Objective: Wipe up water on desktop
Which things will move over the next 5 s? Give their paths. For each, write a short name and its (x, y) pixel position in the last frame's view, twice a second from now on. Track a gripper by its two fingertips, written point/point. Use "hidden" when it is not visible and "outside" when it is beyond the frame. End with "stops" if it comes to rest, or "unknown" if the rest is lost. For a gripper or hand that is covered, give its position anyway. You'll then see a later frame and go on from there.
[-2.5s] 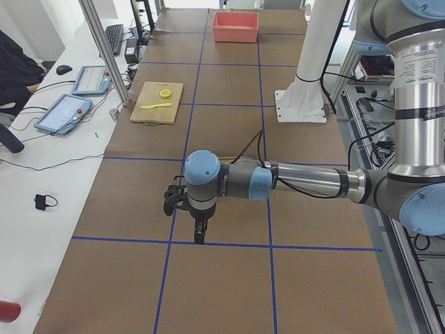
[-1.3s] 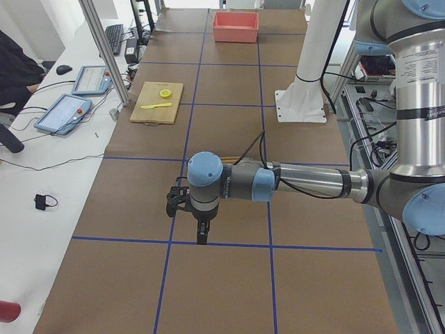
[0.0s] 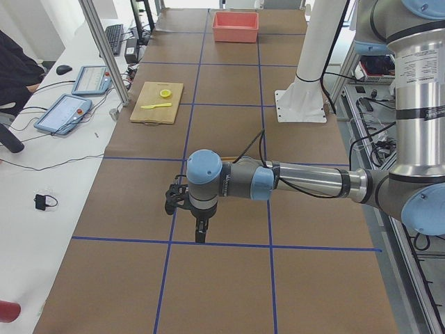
robot's left gripper: (201, 239)/(205, 214) (191, 228)/(196, 203) (178, 197)/(179, 174) (186, 169)/(181, 149) (185, 168)/(179, 149) (189, 167)/(184, 150) (191, 166)/(187, 153) (190, 162)/(188, 156) (192, 158)/(192, 158) (192, 158)/(192, 158) (193, 168)/(190, 159)
robot's right gripper: (225, 5)/(227, 1) (225, 5)/(227, 1) (225, 5)/(227, 1) (225, 5)/(226, 1) (225, 5)/(226, 1) (225, 5)/(226, 1) (224, 4)/(226, 0) (218, 2)/outside (214, 8)/(211, 4) (215, 10)/(211, 6) (216, 12)/(211, 8)

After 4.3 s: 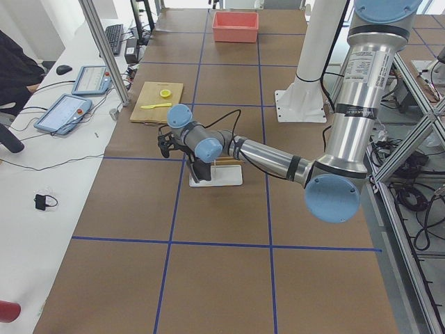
dark grey cloth: (200, 170) (200, 170) (200, 170) (200, 170) (200, 170) (200, 170) (198, 169) (195, 168) (192, 162) (190, 133) (189, 109)
robot's left gripper: (192, 157)/(192, 157) (192, 164)/(191, 160) (194, 170)/(189, 156) (193, 171)/(188, 158) (190, 167)/(188, 159) (190, 166)/(188, 160) (190, 166)/(188, 160) (189, 162)/(189, 162) (181, 157)/(181, 156) (179, 130)/(178, 130) (181, 100)/(181, 99)
robot's right gripper: (215, 10)/(211, 6) (215, 11)/(211, 7) (216, 14)/(212, 10) (217, 16)/(212, 12) (217, 16)/(212, 12) (217, 16)/(212, 12) (217, 16)/(212, 12) (217, 15)/(212, 12) (216, 15)/(210, 12) (215, 25)/(208, 22) (218, 44)/(208, 41)

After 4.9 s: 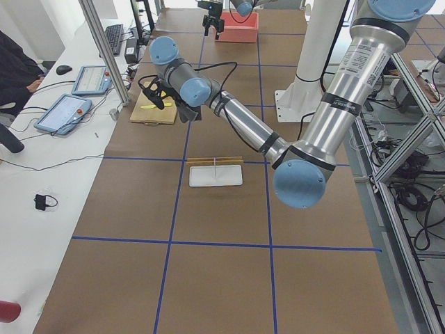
dark grey cloth: (188, 111) (191, 101) (194, 90) (201, 84) (211, 81) (222, 78) stops
robot's left gripper: (179, 104)/(179, 103) (184, 95)/(183, 95) (186, 83)/(186, 83) (197, 75)/(197, 75) (215, 70)/(214, 70) (220, 71)/(220, 70) stops
robot's right gripper: (217, 40)/(207, 37) (225, 57)/(214, 53) (231, 65)/(219, 61) (231, 68)/(219, 64) (231, 68)/(219, 64) (230, 69)/(219, 65) (227, 70)/(221, 67) (227, 71)/(223, 70) (229, 72)/(223, 71) stops

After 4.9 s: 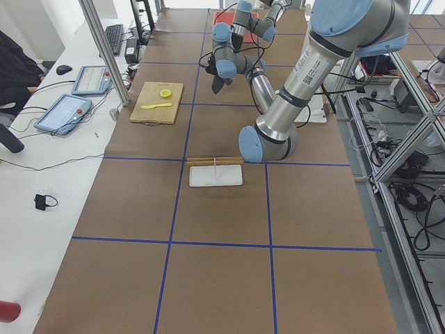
dark grey cloth: (221, 82) (220, 76) (220, 70) (219, 64) (216, 58) (214, 53) (217, 53) (226, 60) (234, 66) (236, 67) (226, 61)
robot's left gripper: (221, 73)/(220, 72) (221, 79)/(213, 75) (210, 97)/(199, 83) (196, 117)/(189, 101) (190, 130)/(185, 113) (191, 139)/(186, 122) (190, 145)/(184, 128) stops
robot's right gripper: (227, 72)/(226, 72) (227, 72)/(226, 72) (226, 71)/(225, 70) (217, 59)/(217, 58) (215, 41)/(214, 41) (215, 38)/(215, 38) (220, 49)/(219, 49) (230, 61)/(230, 61) (244, 69)/(244, 69) (247, 68)/(247, 68) (229, 58)/(228, 57)

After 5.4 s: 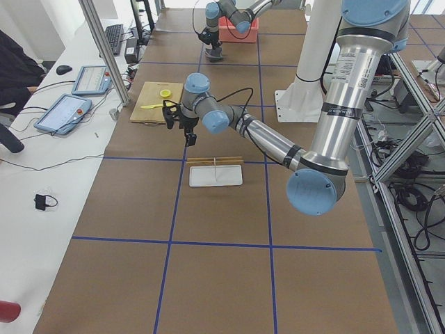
dark grey cloth: (214, 54) (224, 54) (234, 55) (234, 55) (224, 53) (214, 51) (200, 30) (205, 18) (223, 12) (230, 17) (231, 28)
robot's right gripper: (215, 50)/(215, 49) (218, 52)/(217, 52) (239, 51)/(238, 51) (249, 51)/(248, 51) (236, 56)/(236, 56) (216, 48)/(215, 47) (200, 27)/(200, 26) (206, 0)/outside (228, 1)/(228, 1) (234, 4)/(234, 3) (235, 7)/(231, 3)

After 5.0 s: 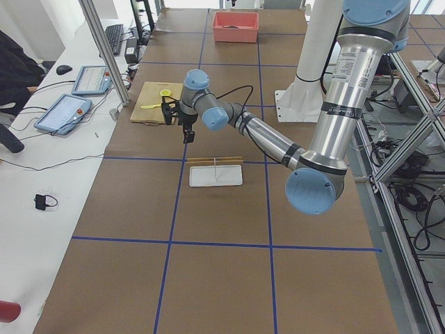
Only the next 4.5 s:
robot's left gripper: (185, 143)/(180, 126) (179, 170)/(181, 152) (179, 214)/(185, 193) (194, 247)/(200, 223) (192, 241)/(196, 217) (192, 240)/(195, 216) stops
robot's right gripper: (235, 7)/(230, 3) (230, 6)/(224, 1) (227, 6)/(224, 1) (227, 9)/(225, 4) (228, 10)/(226, 6) (229, 12)/(228, 8) (225, 8)/(225, 3) stops

